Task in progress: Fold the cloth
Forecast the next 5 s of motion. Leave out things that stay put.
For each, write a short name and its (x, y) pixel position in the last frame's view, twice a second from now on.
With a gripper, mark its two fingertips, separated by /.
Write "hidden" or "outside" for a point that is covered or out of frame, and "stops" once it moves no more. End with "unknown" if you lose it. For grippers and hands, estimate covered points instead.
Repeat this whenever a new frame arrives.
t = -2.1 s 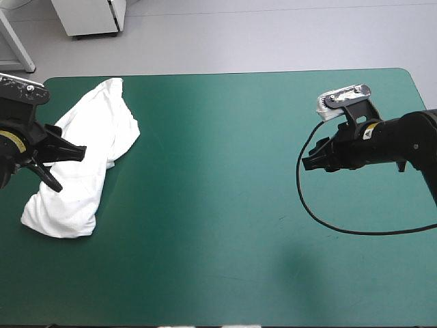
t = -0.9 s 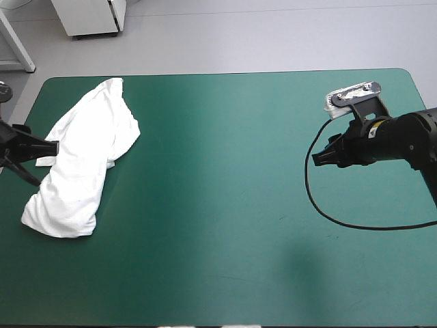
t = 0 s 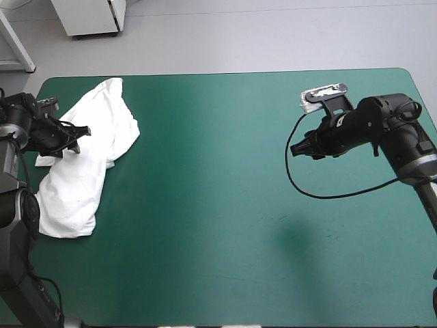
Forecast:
white T-shirt: (83, 158) (86, 157) (109, 160) (215, 191) (229, 195) (229, 195) (229, 195) (229, 195) (229, 195) (229, 195) (224, 193)
left gripper: (77, 150)/(60, 156) (88, 157)/(79, 160) (118, 159)/(112, 161) (228, 199)/(222, 201) (217, 181)/(210, 188) (189, 159)/(181, 171) (180, 191)/(173, 204) (172, 220)/(165, 234) (170, 223)/(166, 229) (169, 226)/(165, 232) (161, 207)/(157, 212)
right gripper: (305, 135)/(315, 159) (303, 135)/(313, 159) (303, 136)/(313, 159) (312, 144)/(322, 167) (312, 146)/(323, 169) (312, 147)/(323, 171) (309, 148)/(319, 171) (304, 150)/(314, 172) (288, 166)/(292, 182) (282, 184)/(285, 194) (288, 173)/(292, 179)

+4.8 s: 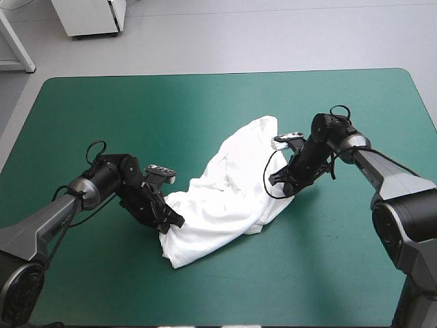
white T-shirt: (229, 195) (215, 191) (221, 190) (226, 190) (231, 189) stops
left gripper: (169, 227)/(165, 232) (145, 165)/(141, 171) (149, 155)/(145, 160) (153, 146)/(149, 150) (157, 139)/(152, 144) (156, 140)/(149, 147) (151, 143)/(141, 155) (146, 173)/(139, 186) (146, 176)/(138, 183) stops
right gripper: (284, 189)/(287, 195) (297, 140)/(301, 146) (291, 129)/(295, 135) (285, 120)/(289, 125) (280, 112)/(284, 117) (282, 107)/(285, 117) (287, 108)/(290, 122) (300, 180)/(305, 198) (299, 204)/(304, 221) (291, 216)/(296, 233) (283, 223)/(287, 237)

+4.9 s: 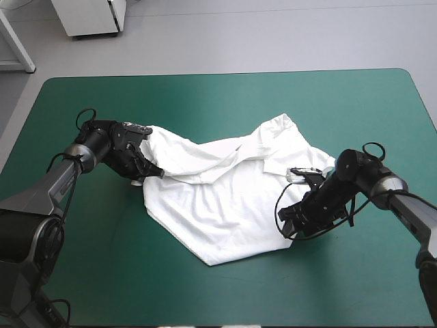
white T-shirt: (231, 189) (231, 189) (232, 185) (236, 173) (235, 155) (237, 173) (232, 194) (227, 192) (232, 196) (232, 199) (232, 200)
left gripper: (145, 178)/(141, 182) (145, 179)/(141, 183) (144, 179)/(139, 184) (139, 170)/(135, 175) (106, 111)/(104, 118) (52, 81)/(53, 91) (74, 66)/(75, 75) (137, 63)/(135, 68) (160, 89)/(156, 93) (169, 100)/(162, 106) (176, 111)/(166, 121)
right gripper: (284, 221)/(287, 236) (280, 230)/(284, 240) (286, 224)/(290, 230) (309, 173)/(313, 179) (352, 107)/(355, 115) outside (339, 74)/(342, 81) (319, 79)/(322, 85) (304, 96)/(307, 101) (308, 101)/(310, 110) (315, 101)/(315, 116)

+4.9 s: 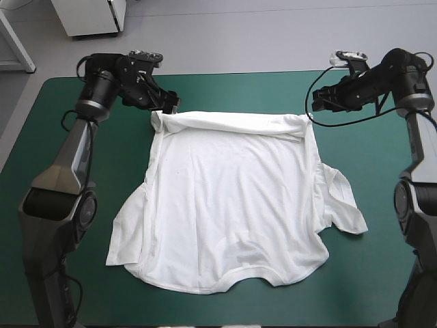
white T-shirt: (232, 200) (232, 200) (232, 200) (232, 200) (232, 200) (234, 199) (232, 173) (219, 146) (210, 157) (215, 166) (227, 168)
left gripper: (178, 103)/(168, 113) (156, 172)/(146, 185) (134, 239)/(126, 255) (132, 245)/(125, 258) (131, 250)/(125, 261) (143, 252)/(138, 258) (113, 171)/(110, 178) (36, 66)/(37, 76) outside outside outside
right gripper: (314, 94)/(313, 109) (320, 156)/(324, 176) (325, 216)/(334, 240) (320, 231)/(327, 251) (314, 245)/(318, 261) (301, 251)/(304, 258) (325, 173)/(327, 180) (368, 81)/(369, 91) outside outside outside

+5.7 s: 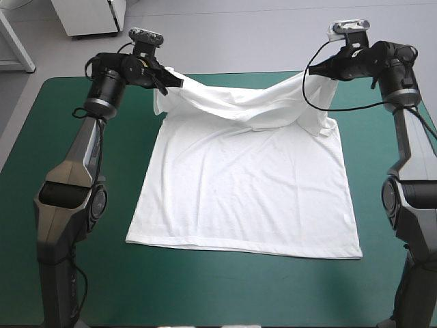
white T-shirt: (247, 171) (247, 172) (247, 174) (247, 174) (247, 174) (247, 174) (247, 174) (247, 174) (246, 174) (246, 171) (235, 132)
left gripper: (166, 77)/(163, 81) (169, 85)/(162, 92) (172, 93)/(161, 102) (162, 132)/(153, 143) (150, 177)/(143, 192) (138, 221)/(133, 237) (140, 226)/(136, 238) (142, 230)/(138, 236) (145, 229)/(140, 235) (151, 207)/(147, 212) (115, 126)/(114, 133)
right gripper: (329, 72)/(333, 77) (339, 75)/(338, 84) (349, 77)/(343, 91) (347, 115)/(343, 131) (342, 161)/(341, 179) (339, 205)/(340, 225) (352, 218)/(359, 236) (350, 240)/(355, 254) (344, 248)/(348, 255) (327, 221)/(331, 227) (347, 96)/(350, 103)

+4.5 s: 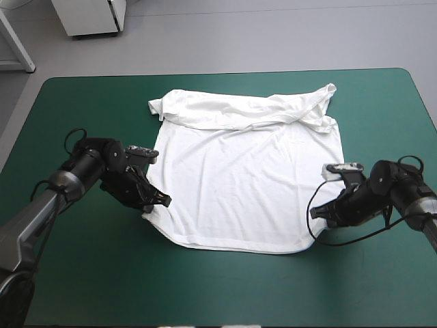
white T-shirt: (246, 171) (235, 131) (211, 132) (233, 125) (247, 91) (239, 97) (235, 108) (240, 141) (243, 181) (242, 195) (240, 199)
left gripper: (151, 206)/(147, 212) (115, 125)/(113, 132) (42, 35)/(44, 44) outside outside outside (172, 106)/(168, 111) (149, 193)/(144, 197) (132, 267)/(127, 272) (125, 290)/(121, 295) (124, 296)/(119, 301)
right gripper: (327, 221)/(331, 226) (348, 93)/(350, 100) (392, 11)/(391, 20) outside outside outside (322, 91)/(326, 96) (342, 159)/(347, 164) (367, 239)/(372, 245) (369, 277)/(373, 284) (369, 287)/(373, 294)

